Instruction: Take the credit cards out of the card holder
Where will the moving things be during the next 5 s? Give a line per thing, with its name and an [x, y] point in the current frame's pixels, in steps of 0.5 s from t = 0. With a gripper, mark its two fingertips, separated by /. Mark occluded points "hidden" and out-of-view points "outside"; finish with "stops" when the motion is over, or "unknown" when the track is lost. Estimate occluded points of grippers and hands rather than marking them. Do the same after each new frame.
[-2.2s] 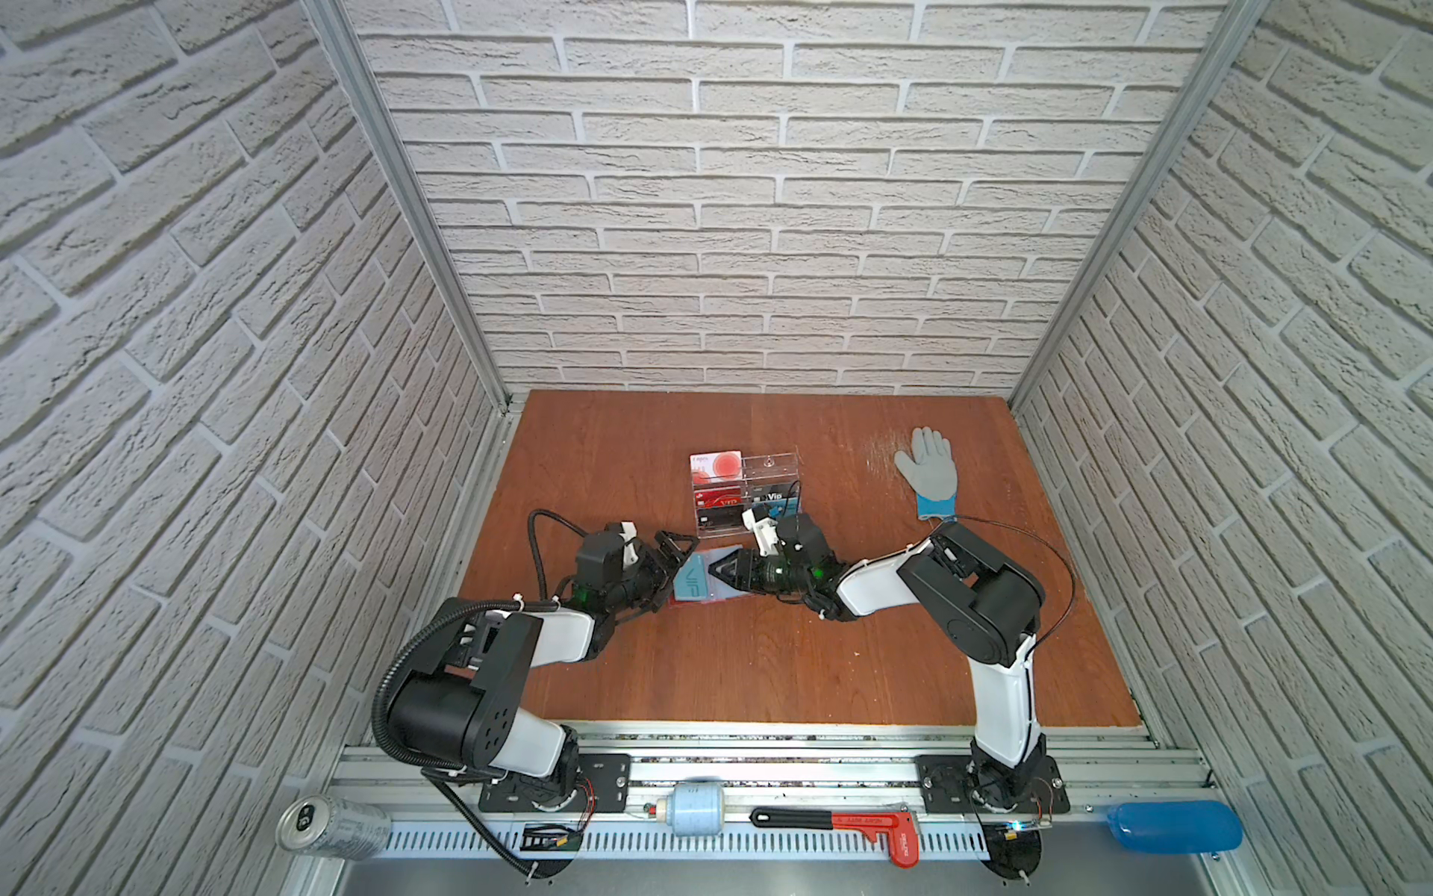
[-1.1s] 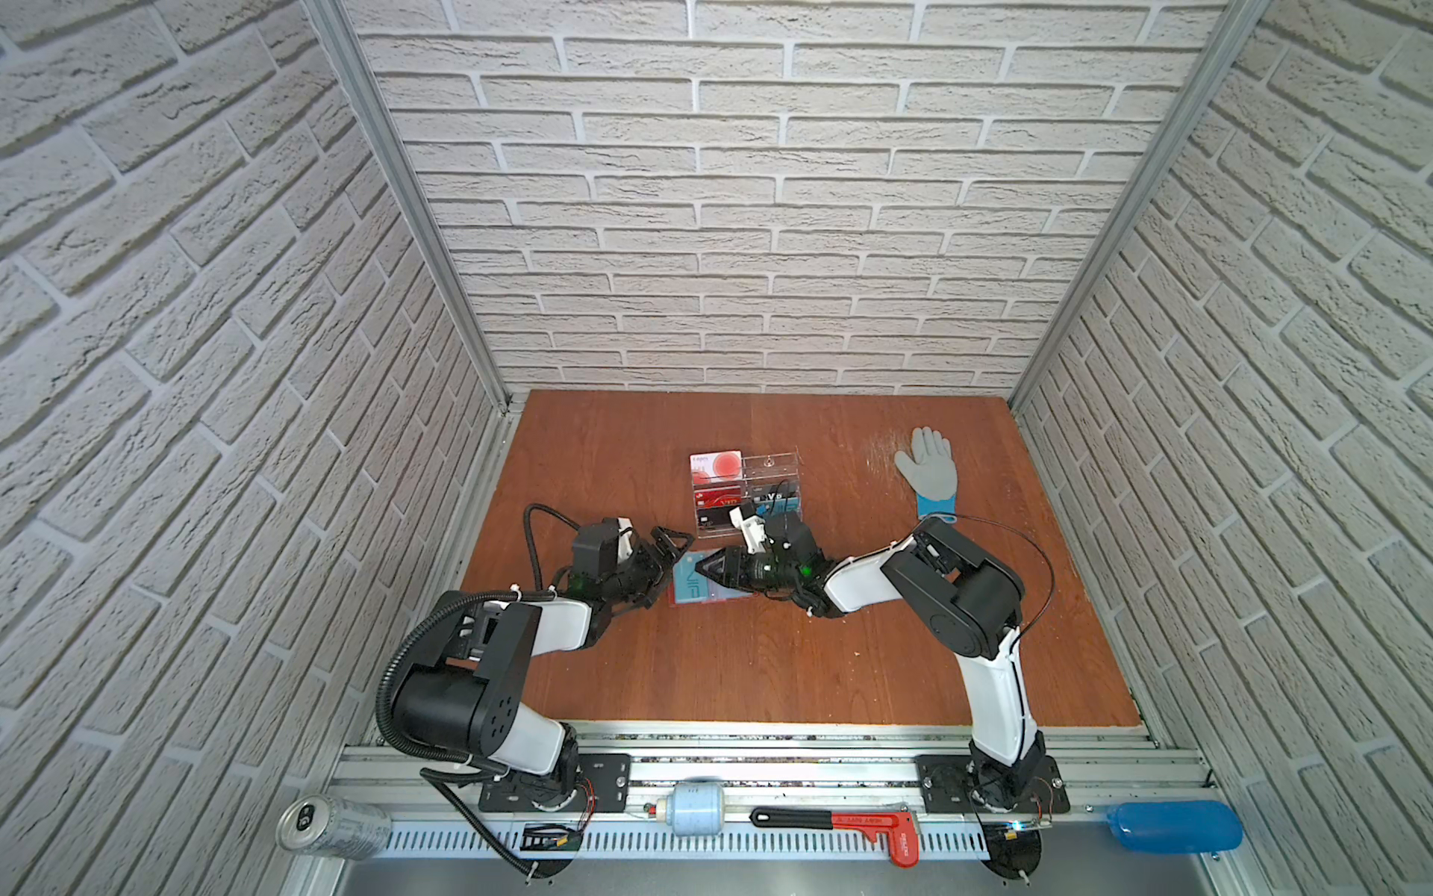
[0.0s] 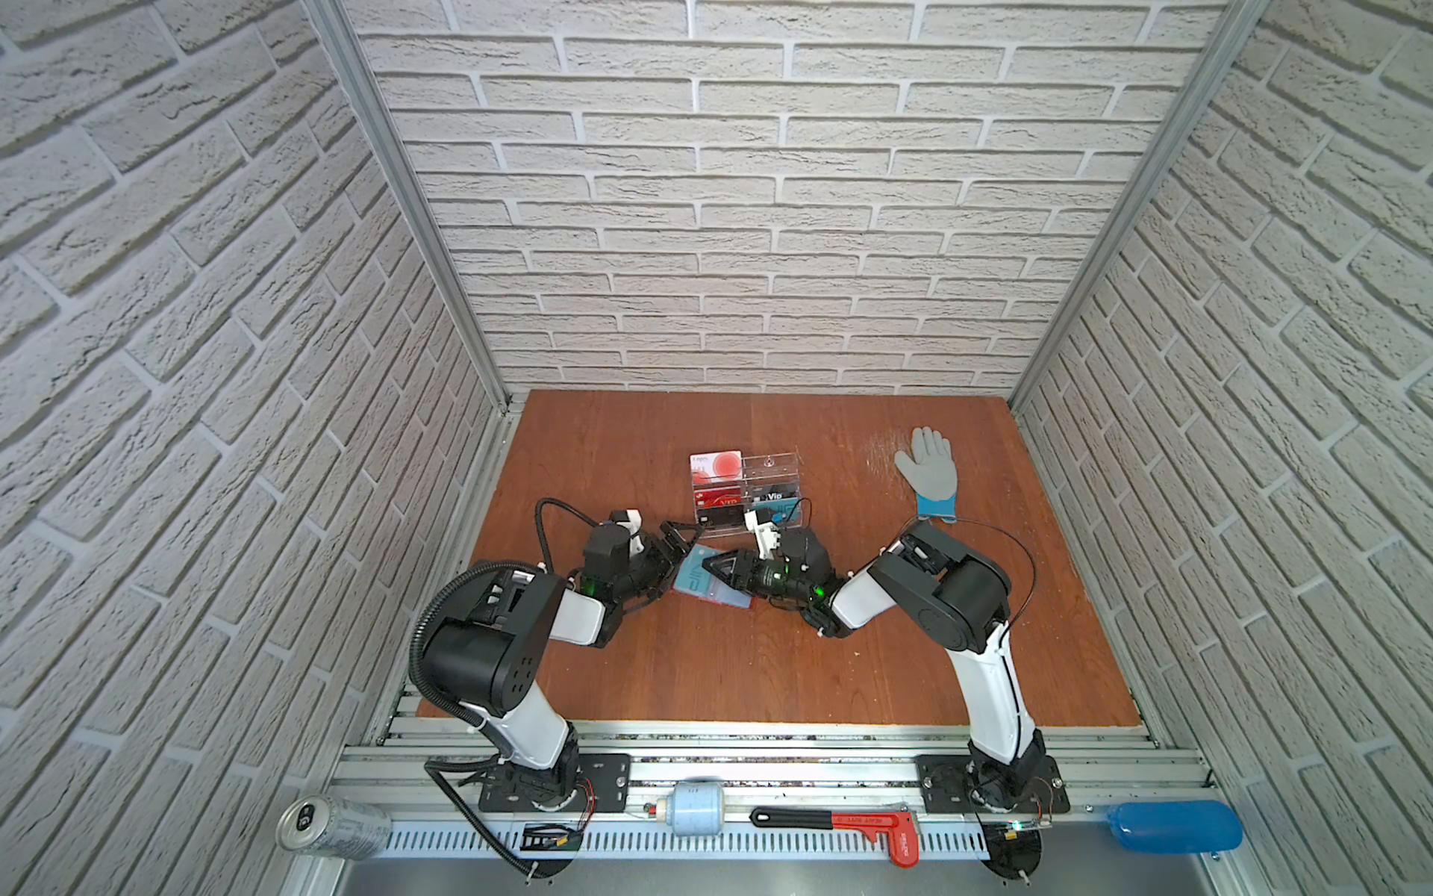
right gripper: [701, 560]/[723, 580] [703, 556]/[723, 577] [703, 556]/[721, 576] [703, 555]/[718, 575] [701, 554]/[717, 574] [695, 553]/[711, 573] [688, 553]/[704, 571] [683, 551]/[698, 568] [685, 549]/[698, 564] [694, 552]/[704, 562] [703, 556]/[710, 562]

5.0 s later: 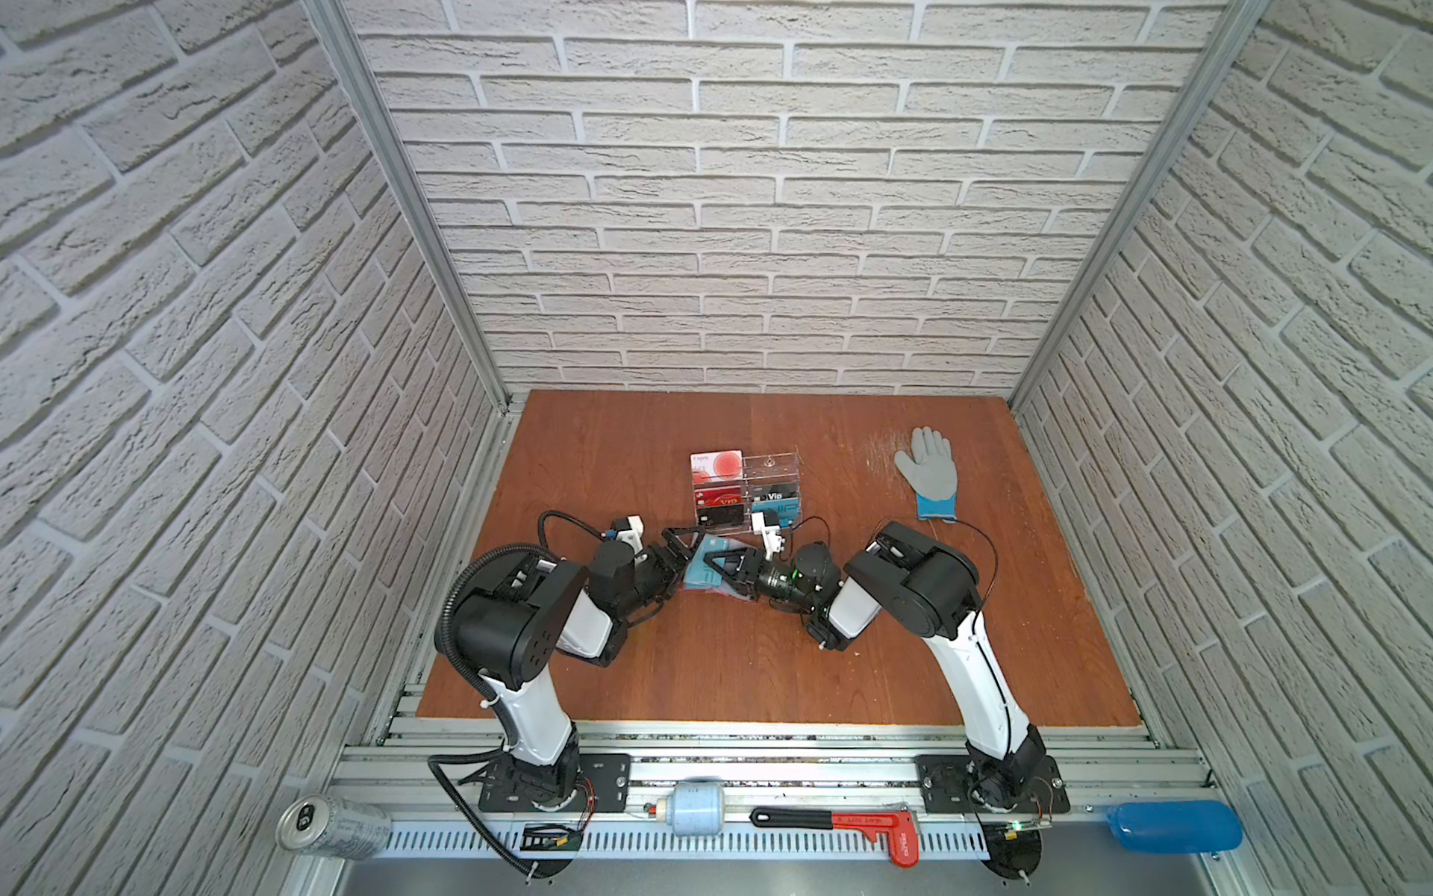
teal credit card: [708, 560] [714, 562] [730, 560] [764, 569] [793, 459] [761, 466] [752, 473] [754, 477] [758, 488] [761, 500] [766, 497]
left gripper: [699, 531]/[687, 558] [699, 531]/[687, 558] [701, 533]/[687, 560] [705, 538]/[690, 562] [705, 531]/[692, 558] [730, 535]/[719, 564] [755, 535]/[746, 562] stops
right gripper: [703, 556]/[710, 562] [714, 558]/[719, 564] [725, 558]/[730, 564] [764, 569]/[768, 576] [788, 468]/[795, 473] [757, 475]/[761, 482] [748, 479]/[752, 486] [747, 481]/[752, 488] [746, 488]/[751, 495] stops

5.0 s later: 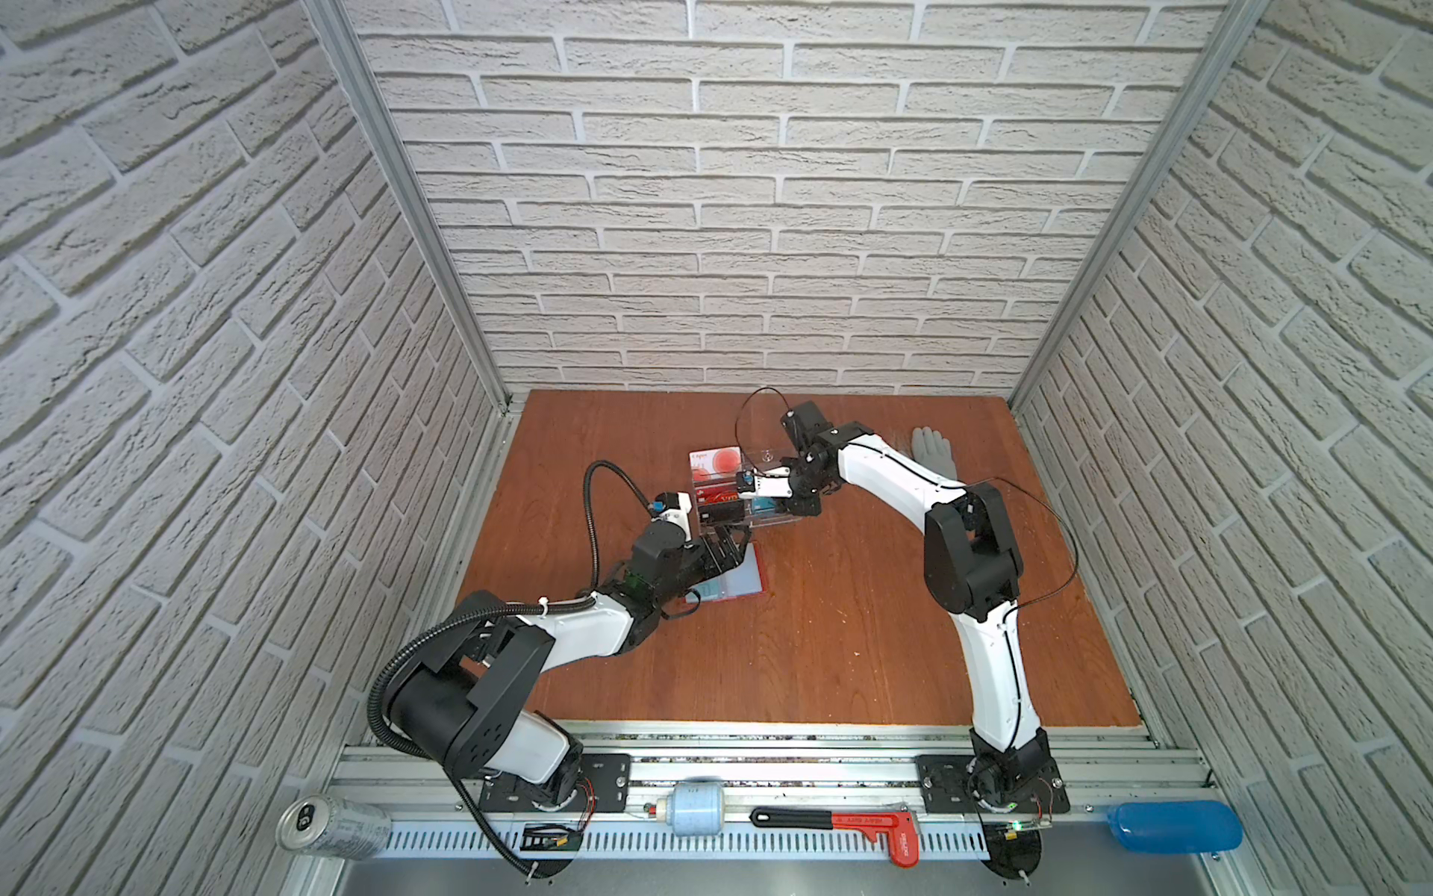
left gripper: [750, 529]/[741, 558] [746, 529]/[737, 560] [737, 531]/[730, 562] [731, 529]/[725, 560] [728, 529]/[720, 560] [722, 531]/[714, 562] [713, 539]/[705, 568] [705, 546]/[696, 574] [706, 552]/[697, 578] [719, 547]/[708, 571] [719, 547]/[708, 569]
right gripper: [746, 491]/[750, 500] [781, 479]/[793, 504] [790, 506]/[808, 533] [782, 503]/[798, 530] [780, 501]/[795, 527] [781, 506]/[794, 533] [781, 525]/[793, 554] [781, 545]/[791, 575] [769, 560]/[780, 590] [754, 553]/[763, 585] [753, 554]/[762, 585]

